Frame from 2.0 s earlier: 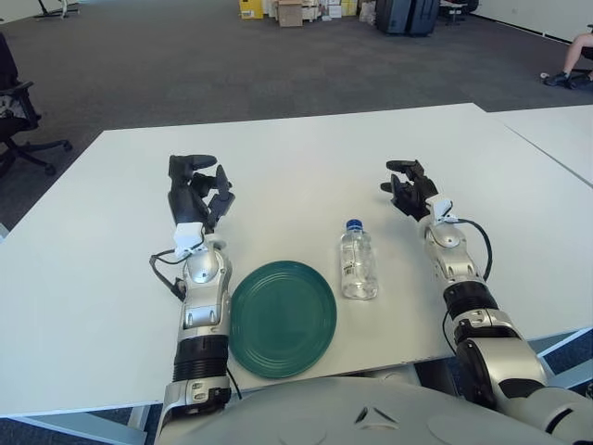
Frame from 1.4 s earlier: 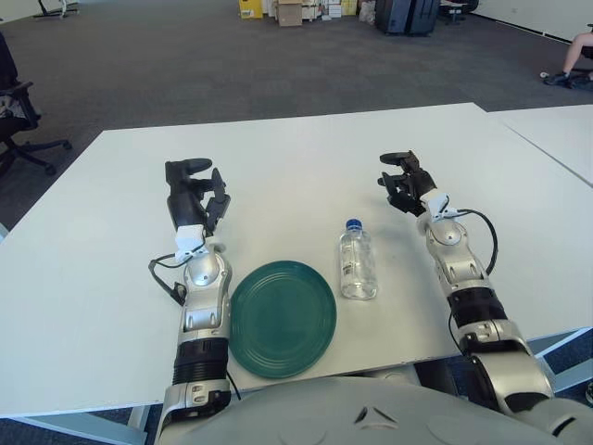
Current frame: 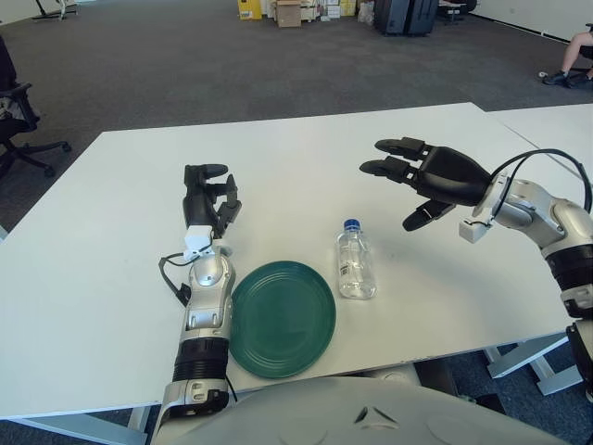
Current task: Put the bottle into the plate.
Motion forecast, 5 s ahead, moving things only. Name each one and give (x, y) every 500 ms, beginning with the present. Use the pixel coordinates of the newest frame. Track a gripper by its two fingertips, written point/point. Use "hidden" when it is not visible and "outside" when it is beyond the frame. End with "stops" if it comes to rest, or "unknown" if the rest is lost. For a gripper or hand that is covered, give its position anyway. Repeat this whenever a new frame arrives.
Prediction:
right gripper: (405, 227)/(360, 168) (404, 231)/(347, 182) (395, 234)/(333, 192) (387, 255)/(322, 216) (392, 273)/(322, 241) (397, 285)/(324, 261) (395, 281)/(324, 262) (386, 275)/(320, 253) (379, 273)/(316, 249) (376, 274)/(314, 250) (373, 276)/(314, 250)

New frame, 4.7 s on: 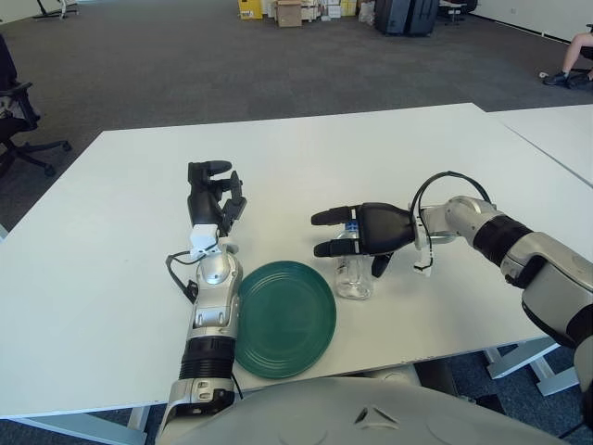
left gripper: (234, 171)/(232, 165) (233, 171)/(230, 165) (232, 171)/(229, 165) (231, 171)/(227, 165) (229, 169)/(225, 163) (227, 167)/(224, 162) (225, 169)/(221, 164) stops
right gripper: (375, 276)/(314, 251) (373, 277)/(314, 251) (373, 281)/(317, 254) (372, 282)/(322, 257) (372, 279)/(327, 256) (372, 277)/(332, 254) (372, 276)/(334, 255) (373, 281)/(329, 258) (376, 285)/(313, 260) (380, 282)/(309, 263) (380, 277)/(307, 269)

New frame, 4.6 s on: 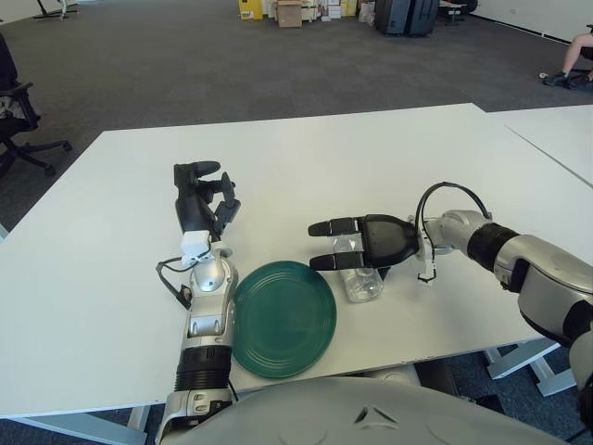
clear plastic bottle with blue cap: (354, 262) (354, 263) (353, 259) (353, 255) (355, 253) (359, 249) (363, 244) (363, 244) (362, 247) (360, 250) (359, 254)
left gripper: (224, 172)/(220, 166) (223, 172)/(219, 166) (223, 175)/(218, 168) (222, 177)/(217, 169) (221, 178)/(215, 170) (218, 176)/(213, 169) (217, 176)/(211, 168) (216, 178)/(210, 170) stops
right gripper: (381, 281)/(309, 264) (380, 276)/(307, 270) (377, 274)/(307, 265) (376, 271)/(310, 260) (377, 267)/(324, 257) (379, 262)/(338, 252) (381, 258)/(343, 245) (382, 258)/(344, 245) (379, 264)/(339, 244) (376, 271)/(332, 242) (375, 278)/(326, 243)

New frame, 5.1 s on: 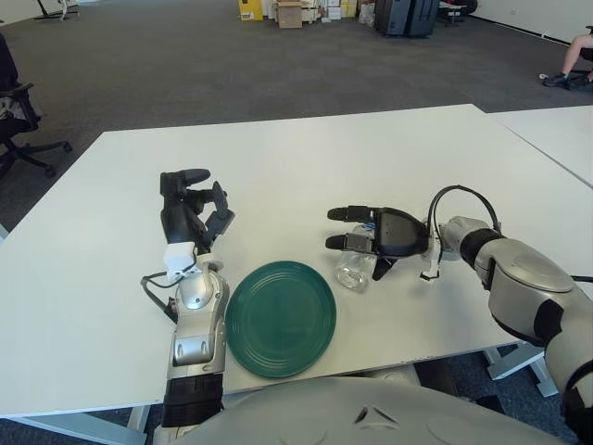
right gripper: (375, 279)/(325, 244) (373, 283)/(324, 248) (372, 289)/(322, 252) (364, 286)/(319, 246) (361, 283)/(319, 241) (359, 283)/(319, 242) (359, 284)/(323, 247) (359, 284)/(327, 253) (361, 284)/(330, 256) (366, 281)/(334, 255) (366, 276)/(333, 252)

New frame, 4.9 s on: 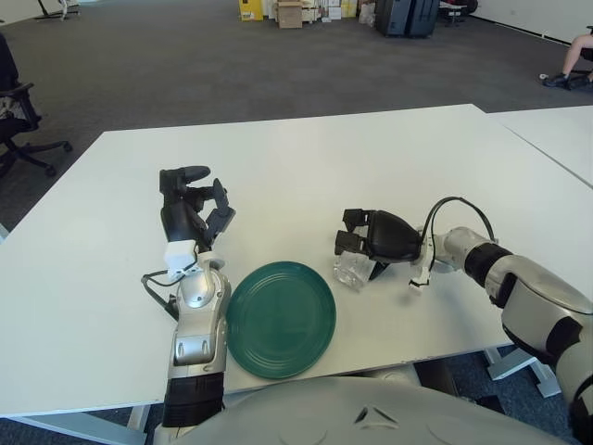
clear plastic bottle with blue cap: (361, 254) (342, 239) (328, 250) (315, 279) (307, 301) (292, 323) (285, 317) (276, 313) (270, 299) (270, 286) (271, 284)
right gripper: (370, 279)/(337, 254) (353, 265)/(315, 242) (344, 275)/(300, 256) (337, 301)/(288, 287) (333, 322)/(282, 311) (319, 339)/(264, 336) (311, 334)/(257, 332) (302, 330)/(247, 328) (294, 315)/(240, 312) (291, 305)/(241, 298) (291, 303)/(244, 295)

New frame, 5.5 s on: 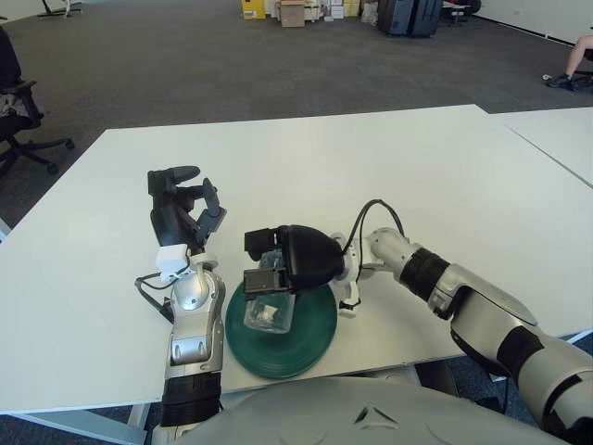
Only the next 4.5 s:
clear plastic bottle with blue cap: (273, 286) (275, 287) (277, 288) (278, 287) (278, 286) (278, 287) (280, 290) (282, 294) stops
right gripper: (294, 303)/(248, 299) (296, 305)/(250, 302) (296, 306)/(252, 304) (297, 305)/(252, 303) (297, 305)/(253, 302) (297, 306)/(253, 303) (300, 308)/(256, 306) (304, 312)/(258, 311) stops

